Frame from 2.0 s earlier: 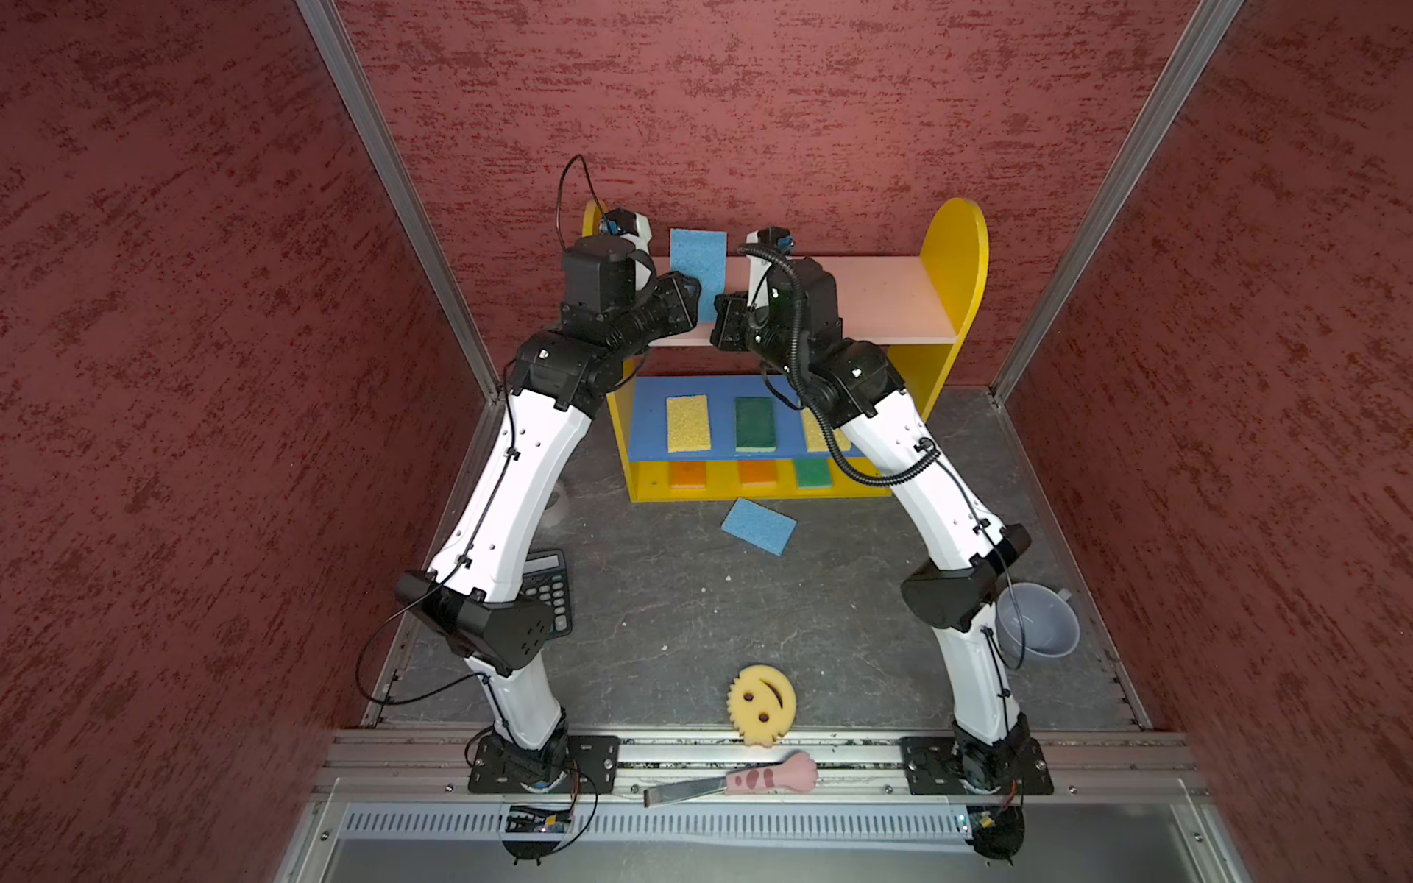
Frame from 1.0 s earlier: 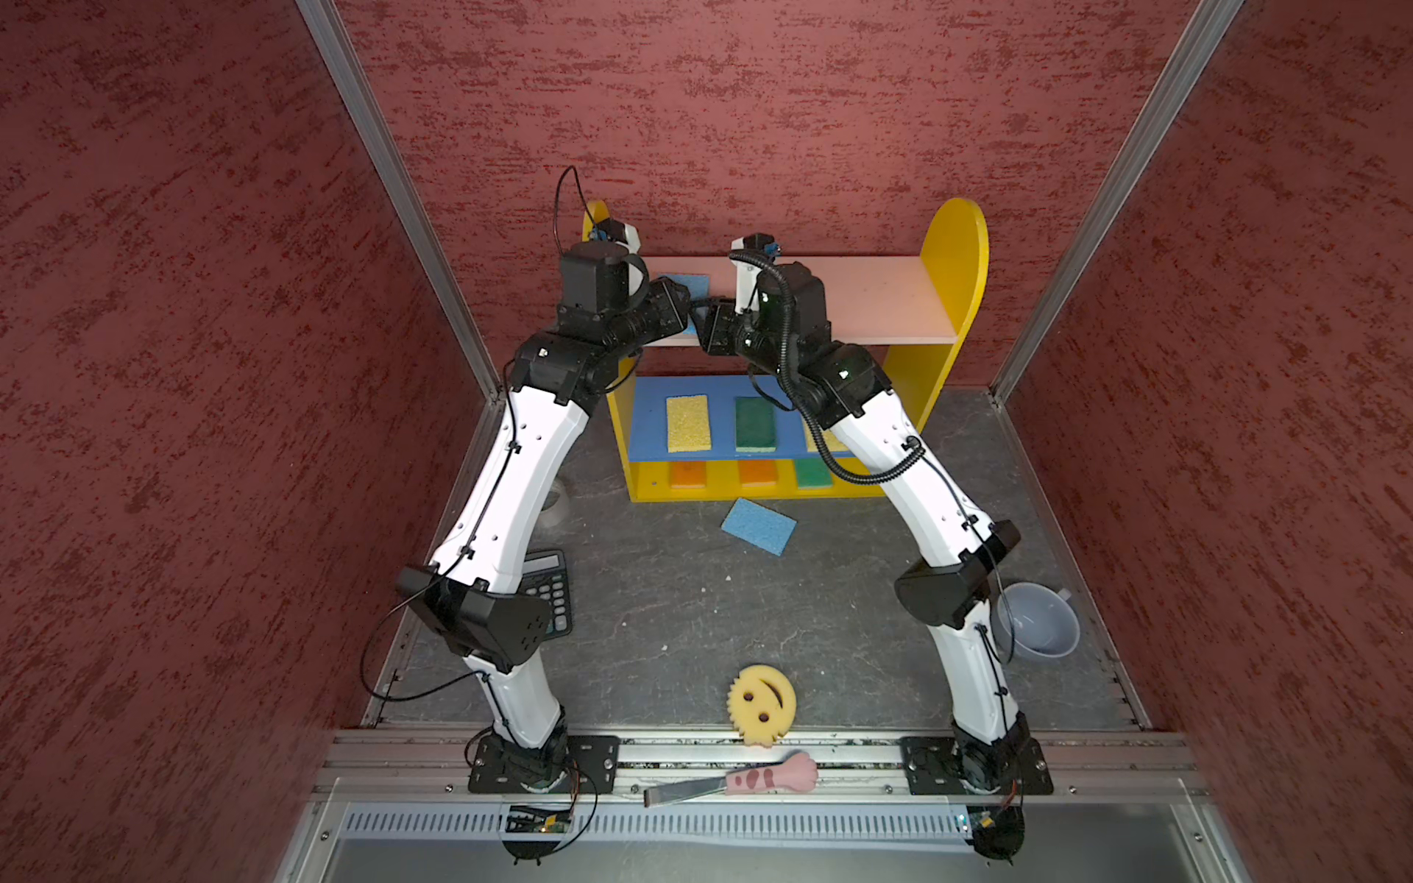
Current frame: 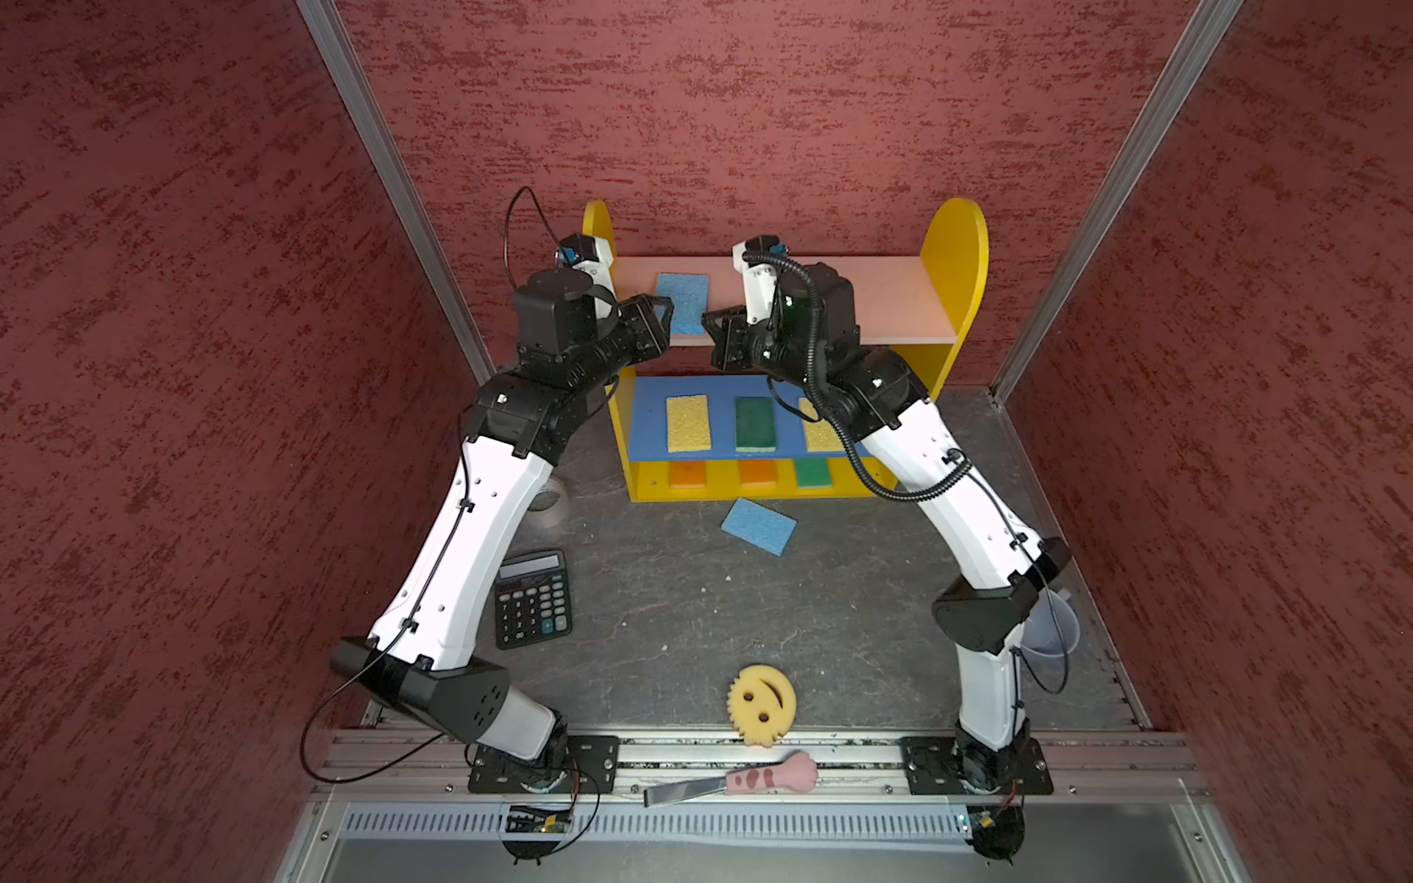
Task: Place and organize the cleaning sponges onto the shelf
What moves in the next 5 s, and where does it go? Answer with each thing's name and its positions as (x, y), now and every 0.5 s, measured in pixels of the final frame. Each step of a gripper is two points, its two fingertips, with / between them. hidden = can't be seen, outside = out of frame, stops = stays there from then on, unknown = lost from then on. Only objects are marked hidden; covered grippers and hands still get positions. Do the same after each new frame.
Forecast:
blue rectangular sponge: (757, 525) (757, 525) (757, 525) (757, 525) (757, 525) (757, 525) (757, 525) (756, 526) (750, 535) (737, 565) (736, 563)
robot's left gripper: (647, 310)/(669, 302) (646, 309)/(668, 301) (644, 309)/(666, 301) (642, 312)/(664, 303) (643, 314)/(664, 305) (650, 379)/(673, 376) (669, 534)/(692, 527) (690, 537)/(718, 525) (686, 538)/(714, 523) (686, 542)/(712, 527) (692, 559)/(717, 544)
robot's right gripper: (704, 318)/(704, 318) (694, 332)/(694, 332) (689, 340)/(689, 340) (696, 327)/(696, 327) (694, 326)/(694, 326) (728, 385)/(728, 385) (779, 512)/(803, 507) (784, 538)/(784, 538) (749, 554)/(750, 554) (735, 553)/(749, 553) (741, 572)/(751, 573)

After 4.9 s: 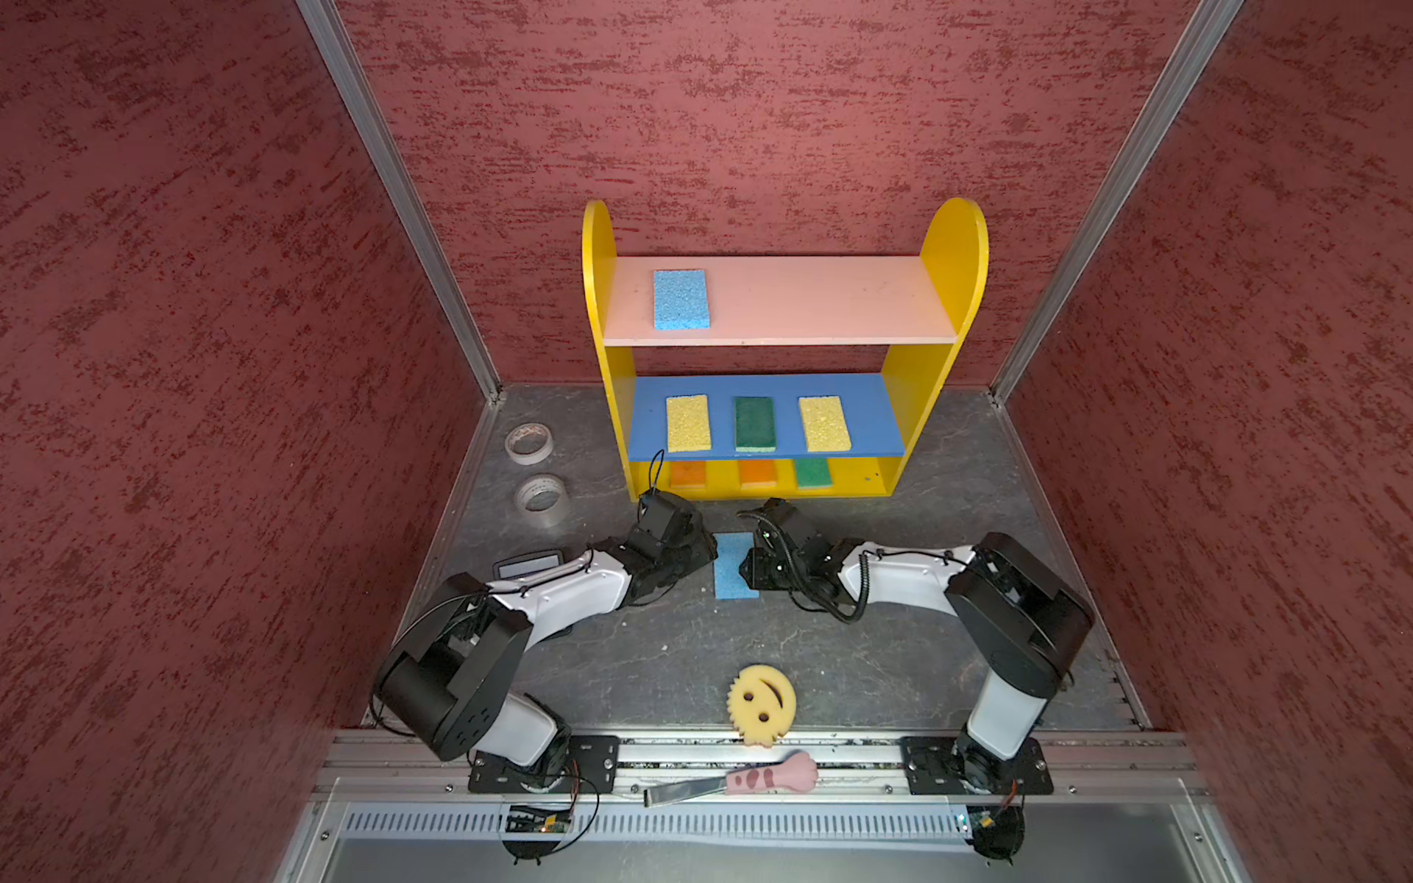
blue rectangular sponge: (737, 565) (731, 554) (729, 424) (745, 331) (755, 280) (742, 280) (748, 276) (766, 269) (763, 285) (759, 296) (758, 298)
robot's left gripper: (689, 557)/(715, 542) (696, 539)/(723, 525) (678, 427)/(702, 419) (640, 366)/(651, 362) (659, 317)/(667, 315) (635, 329)/(643, 326) (623, 332)/(631, 328) (626, 336)/(635, 333) (628, 343)/(638, 339) (626, 351)/(639, 345) (618, 368)/(638, 358)
robot's right gripper: (740, 571)/(755, 572) (748, 559)/(748, 559) (750, 435)/(750, 435) (766, 347)/(766, 347) (775, 282)/(775, 282) (761, 294)/(761, 294) (757, 296)/(757, 296) (787, 283)/(787, 283) (785, 304)/(785, 304) (783, 307)/(785, 306) (783, 301)/(798, 300)

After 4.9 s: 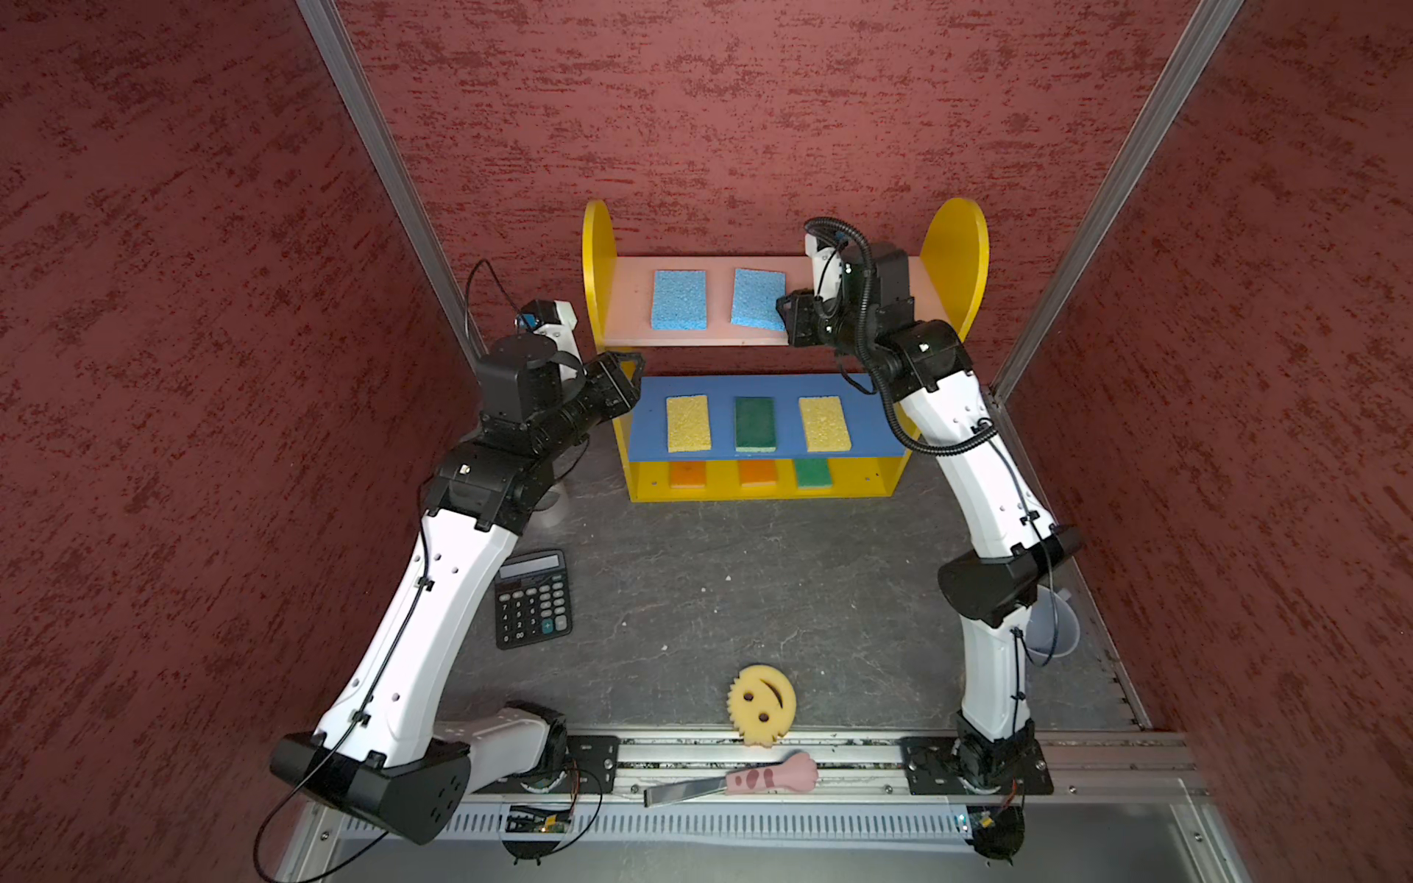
robot's left gripper: (620, 367)/(640, 357) (599, 366)/(621, 355) (587, 381)/(609, 369) (584, 387)/(605, 374) (585, 391)/(606, 377) (585, 391)/(606, 377) (583, 393)/(607, 377) (582, 395)/(606, 379) (583, 398)/(608, 382) (635, 471)/(666, 461) (699, 579)/(744, 589)
robot's right gripper: (783, 302)/(798, 301) (786, 286)/(801, 285) (758, 311)/(758, 311) (766, 327)/(766, 327) (777, 325)/(777, 325) (780, 325)/(780, 325) (796, 294)/(814, 294) (780, 305)/(795, 306) (775, 305)/(796, 307) (802, 324)/(833, 325) (817, 399)/(855, 398)

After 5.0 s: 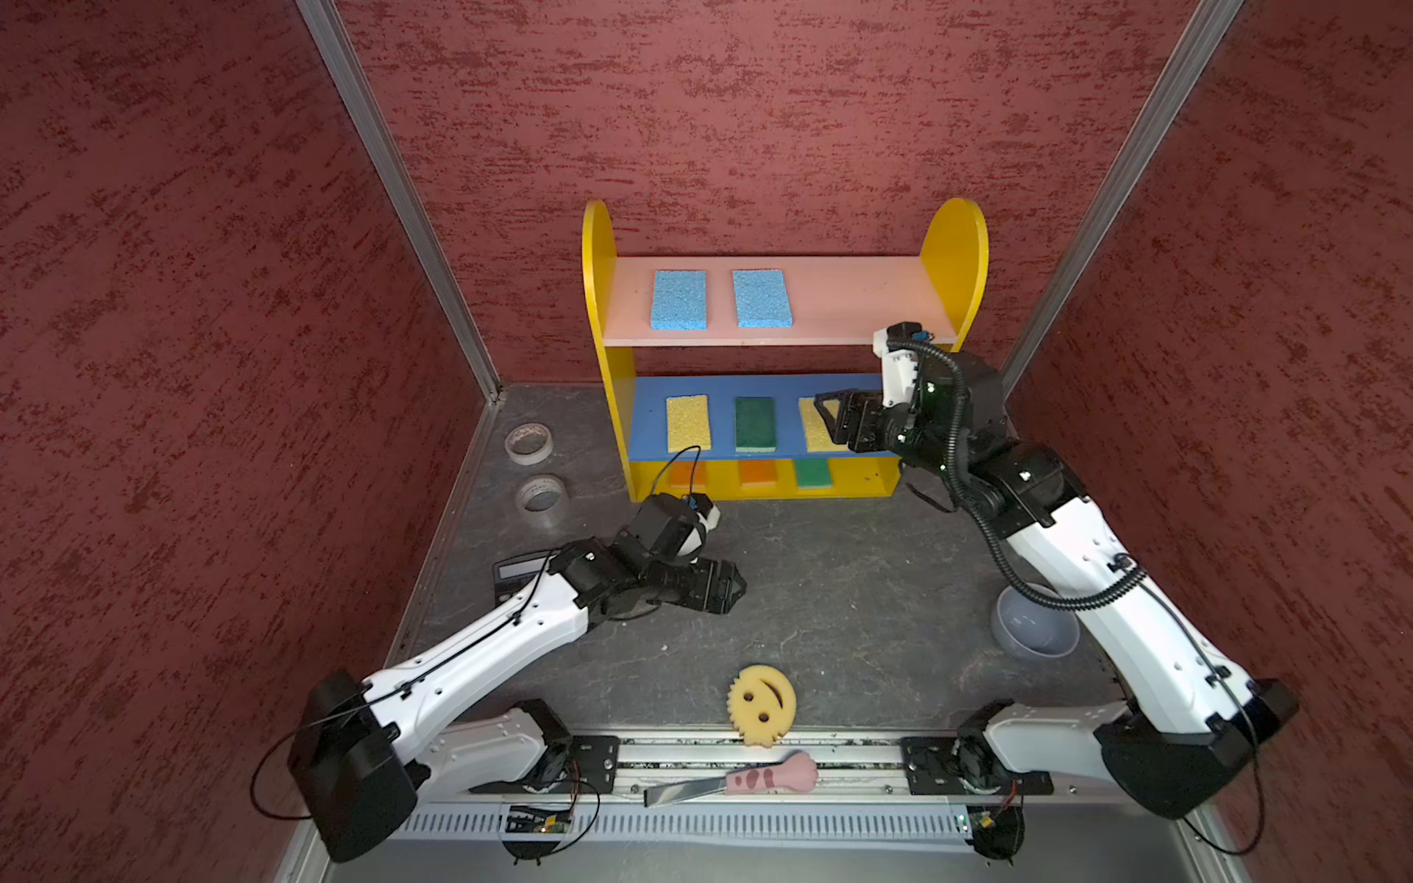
round yellow smiley sponge: (762, 704) (761, 664) (760, 623) (759, 583) (740, 582) (740, 581) (741, 572) (774, 474) (831, 357) (862, 267) (857, 277)
robot's left gripper: (699, 579)/(744, 589) (727, 670)/(765, 691) (749, 669)/(757, 673) (735, 573)/(745, 575) (705, 564)/(743, 565) (649, 526)/(687, 519) (596, 510)/(633, 497) (591, 508)/(628, 493) (589, 502)/(625, 487) stops
robot's right gripper: (817, 399)/(855, 398) (828, 414)/(870, 412) (827, 414)/(869, 413) (820, 442)/(851, 440) (796, 534)/(827, 535) (752, 584)/(780, 581) (759, 574)/(759, 574) (796, 477)/(796, 477) (870, 358)/(870, 358) (890, 273)/(890, 273) (884, 293)/(884, 293)

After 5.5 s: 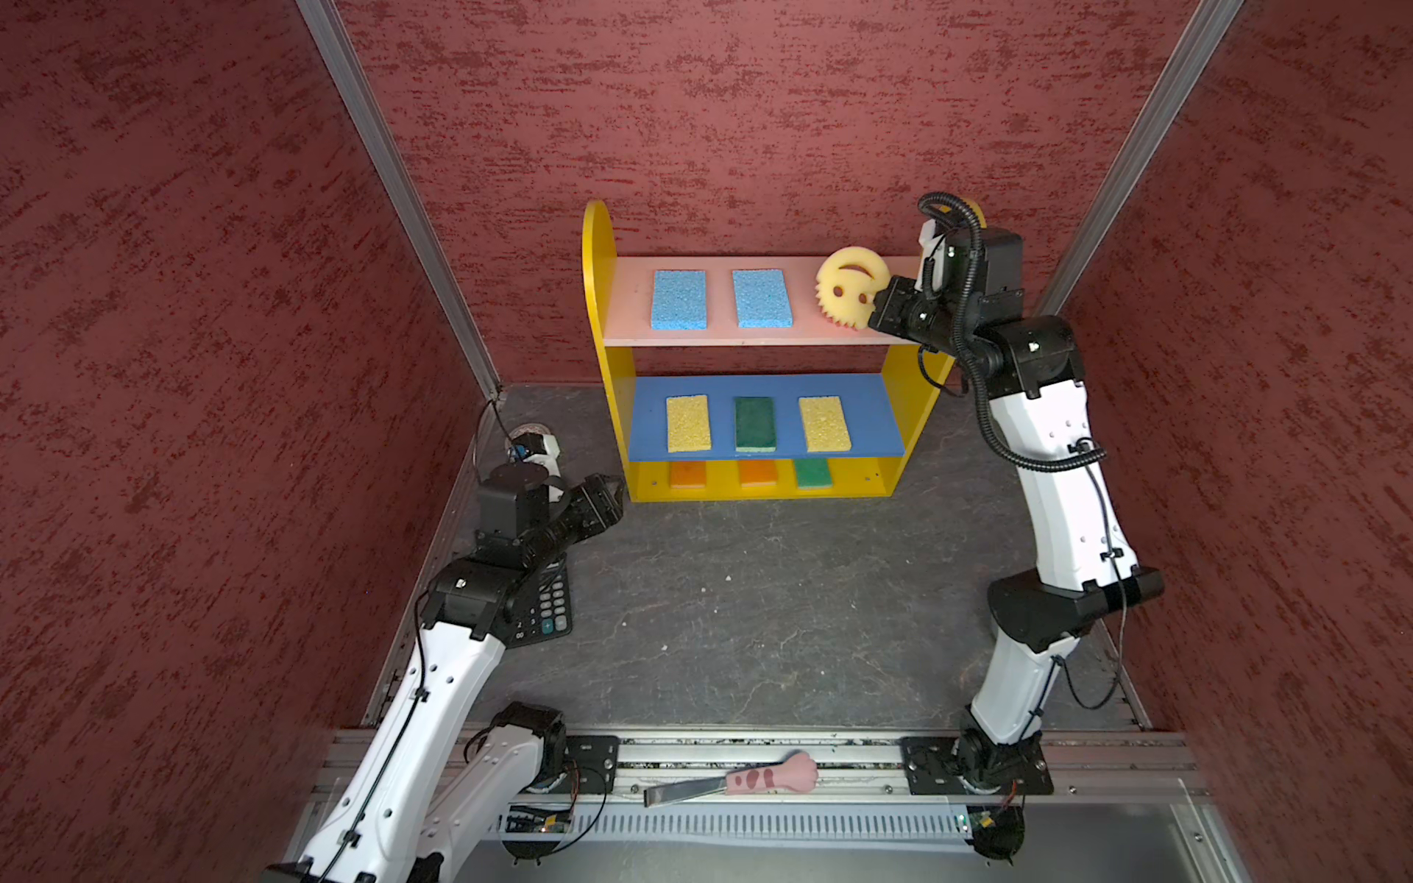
robot's right gripper: (880, 297)/(880, 297) (869, 296)/(882, 300) (864, 286)/(888, 295) (855, 286)/(855, 286) (802, 312)/(802, 312) (823, 307)/(823, 307) (838, 309)/(838, 309) (905, 328)/(912, 330) (931, 365)/(945, 367) (875, 263)/(915, 270) (879, 273)/(910, 284)

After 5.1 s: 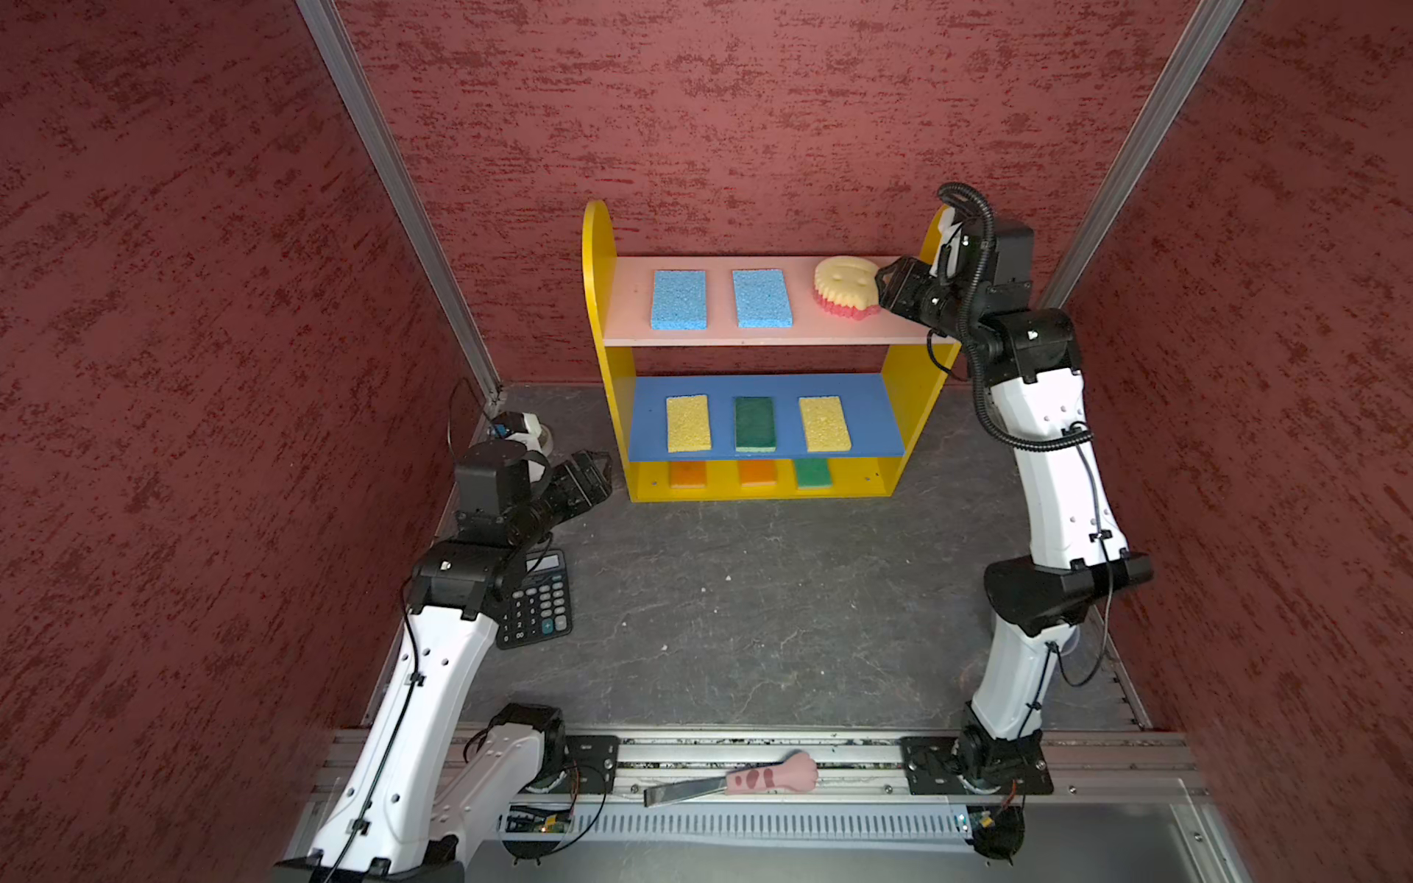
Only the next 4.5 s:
robot's left gripper: (567, 478)/(609, 457) (568, 477)/(610, 456) (569, 479)/(611, 458) (571, 479)/(612, 458) (572, 479)/(613, 457) (571, 479)/(614, 457) (554, 476)/(604, 451) (539, 483)/(590, 460) (551, 496)/(605, 489) (566, 499)/(620, 500)
robot's right gripper: (879, 274)/(906, 285) (872, 282)/(881, 286) (877, 285)/(879, 286) (881, 289)/(882, 290) (874, 288)/(886, 295) (883, 275)/(900, 284) (912, 331)/(938, 342) (905, 420)/(957, 432) (899, 473)/(950, 480) (899, 492)/(953, 499)

